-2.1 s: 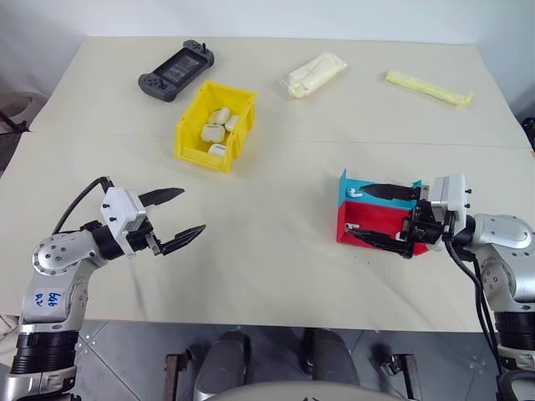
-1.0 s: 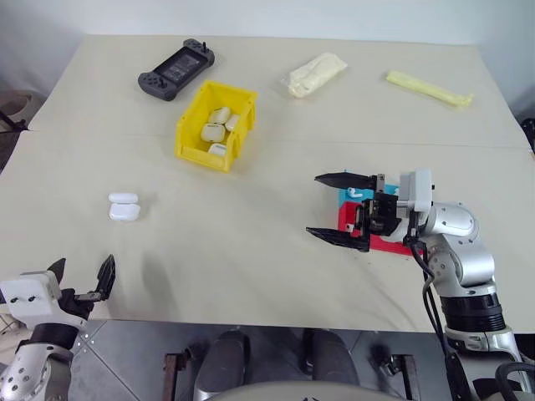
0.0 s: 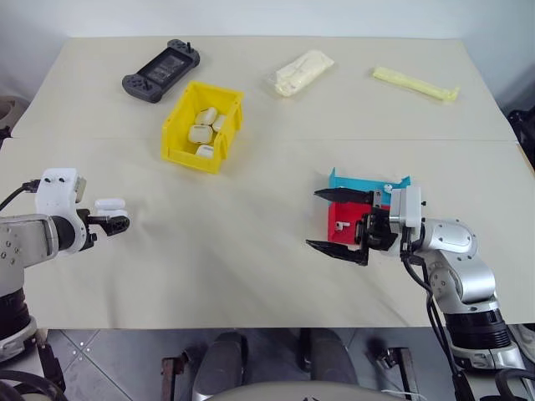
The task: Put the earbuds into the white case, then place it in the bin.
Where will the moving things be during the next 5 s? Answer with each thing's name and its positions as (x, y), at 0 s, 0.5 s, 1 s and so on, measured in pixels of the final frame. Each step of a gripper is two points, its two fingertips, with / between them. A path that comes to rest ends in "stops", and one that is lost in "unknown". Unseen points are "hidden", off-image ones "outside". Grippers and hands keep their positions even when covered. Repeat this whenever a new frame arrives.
white earbud charging case: (111, 211) (111, 211) (110, 212) (155, 185) (291, 198) (328, 210) (320, 213) stops
white earbud: (390, 189) (390, 189) (389, 188) (402, 193) (401, 192) (397, 190) (408, 193) (405, 191) (405, 191) (401, 189) (400, 189)
left gripper: (100, 219)/(128, 221) (102, 217)/(132, 221) (100, 219)/(126, 221) (144, 182)/(177, 197) (282, 188)/(306, 222) (320, 194)/(339, 237) (313, 198)/(332, 240) (311, 198)/(331, 239) (311, 199)/(330, 240) stops
right gripper: (313, 193)/(305, 241) (315, 194)/(304, 241) (314, 195)/(304, 243) (331, 195)/(322, 242) (442, 208)/(419, 248) (472, 233)/(450, 272) (412, 219)/(404, 257) (400, 226)/(395, 249) (405, 228)/(401, 251) (400, 229)/(397, 243) (400, 229)/(396, 239)

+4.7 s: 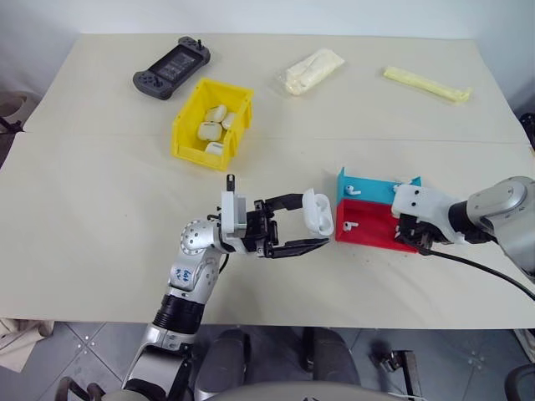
white earbud charging case: (318, 214) (317, 217) (311, 207) (306, 196) (300, 186) (299, 194) (302, 195) (304, 196) (307, 192) (301, 193) (298, 199)
white earbud: (401, 234) (401, 234) (387, 211) (373, 188) (350, 170) (326, 167) (316, 172) (312, 179) (313, 180) (306, 184) (302, 190)
left gripper: (311, 199)/(329, 241) (309, 202)/(328, 245) (304, 194)/(324, 235) (299, 185)/(320, 224) (292, 178)/(315, 216) (291, 186)/(313, 224) (295, 187)/(315, 225) (298, 188)/(317, 226) (300, 183)/(320, 223) (294, 183)/(313, 221) (291, 188)/(309, 225)
right gripper: (399, 229)/(395, 239) (400, 230)/(397, 239) (387, 204)/(382, 213) (373, 178)/(368, 188) (351, 157)/(345, 168) (326, 152)/(319, 167) (315, 158)/(309, 172) (311, 166)/(305, 181) (331, 159)/(319, 196) (408, 179)/(385, 222) (439, 175)/(416, 212)

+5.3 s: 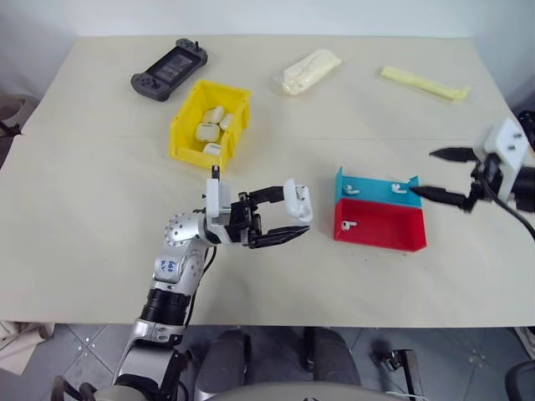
white earbud charging case: (298, 201) (300, 201) (300, 199) (301, 198) (300, 197) (299, 194) (300, 180) (302, 180) (298, 181) (297, 185) (300, 207)
white earbud: (302, 193) (303, 192) (303, 190) (303, 189) (303, 188) (302, 185) (303, 171) (305, 170) (302, 171) (299, 171) hidden
white earbud: (398, 189) (399, 189) (396, 188) (394, 188) (393, 175) (384, 164) (344, 159) (315, 177) (307, 185) (303, 187) hidden
left gripper: (292, 191)/(310, 227) (294, 191)/(313, 226) (294, 190)/(314, 224) (294, 189)/(314, 223) (293, 188)/(313, 222) (293, 185)/(313, 219) (293, 173)/(316, 206) (294, 174)/(318, 206) (291, 175)/(313, 208) (290, 179)/(308, 211) (296, 195)/(307, 229)
right gripper: (429, 154)/(409, 189) (413, 156)/(399, 185) (401, 168)/(394, 191) (390, 180)/(389, 193) (389, 168)/(387, 180) (381, 157)/(379, 169) (344, 150)/(340, 160) (316, 167)/(312, 177) (307, 175)/(304, 194) (303, 179)/(301, 206) (303, 195)/(302, 210)

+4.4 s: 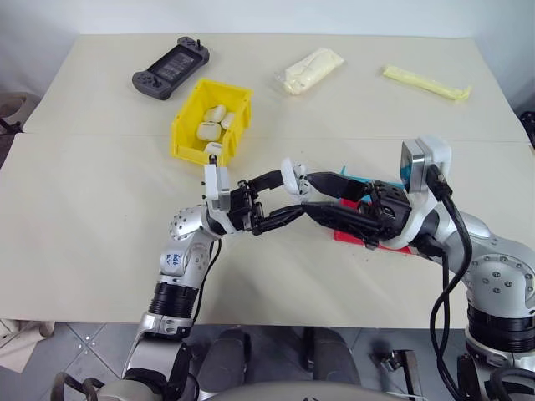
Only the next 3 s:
white earbud charging case: (296, 180) (299, 203) (303, 225) (301, 230) (241, 198) (203, 141) (207, 122)
left gripper: (289, 175)/(308, 208) (295, 192)/(307, 225) (300, 209)/(305, 242) (299, 214)/(303, 247) (234, 193)/(252, 213) (191, 135)/(217, 146) (194, 106)/(224, 116)
right gripper: (303, 176)/(301, 206) (303, 191)/(302, 209) (303, 207)/(302, 212) (315, 219)/(315, 223) (366, 199)/(352, 227) (375, 187)/(353, 227) (369, 185)/(346, 225)

